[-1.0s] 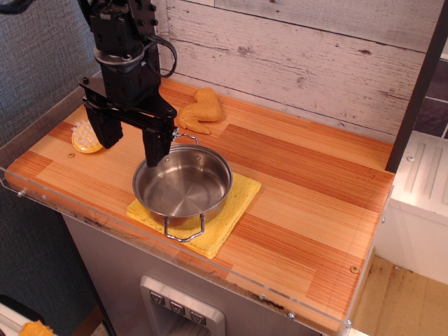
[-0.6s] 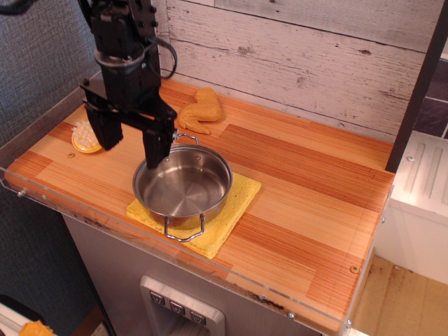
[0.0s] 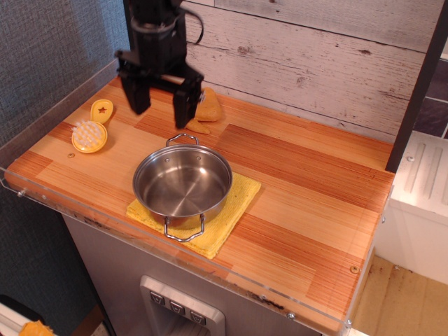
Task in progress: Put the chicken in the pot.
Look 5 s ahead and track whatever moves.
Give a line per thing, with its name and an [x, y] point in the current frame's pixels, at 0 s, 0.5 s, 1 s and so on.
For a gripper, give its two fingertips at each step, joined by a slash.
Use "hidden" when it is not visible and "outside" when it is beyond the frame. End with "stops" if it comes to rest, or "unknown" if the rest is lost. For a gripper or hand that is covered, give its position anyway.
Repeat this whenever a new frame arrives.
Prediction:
orange toy chicken wing: [201, 111] [201, 111] [201, 111] [203, 107] [204, 105] [194, 103] [182, 80] [176, 101] [183, 171] [183, 184] [171, 165]
black robot gripper: [141, 111]/[182, 126] [159, 115]/[198, 130] [174, 115]/[211, 129] [177, 115]/[215, 128] [178, 113]/[216, 126] [169, 113]/[207, 125] [155, 92]/[197, 103] [147, 114]/[193, 129] [153, 178]/[197, 201] [153, 188]/[196, 212] [140, 170]/[186, 194]

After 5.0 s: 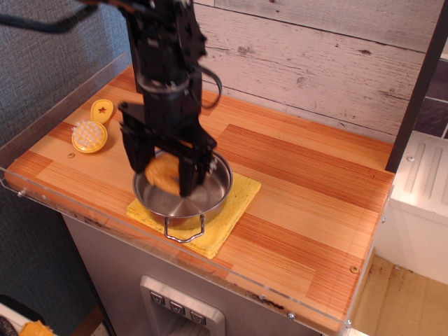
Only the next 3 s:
orange toy chicken wing: [171, 165] [160, 142] [166, 155] [173, 172] [177, 184] [182, 191] [183, 192]
black robot gripper: [140, 170]/[186, 194] [129, 149]/[176, 172] [134, 160]/[181, 185] [142, 177]/[188, 201] [142, 182]/[188, 205] [137, 158]/[183, 181] [125, 124]/[173, 145]

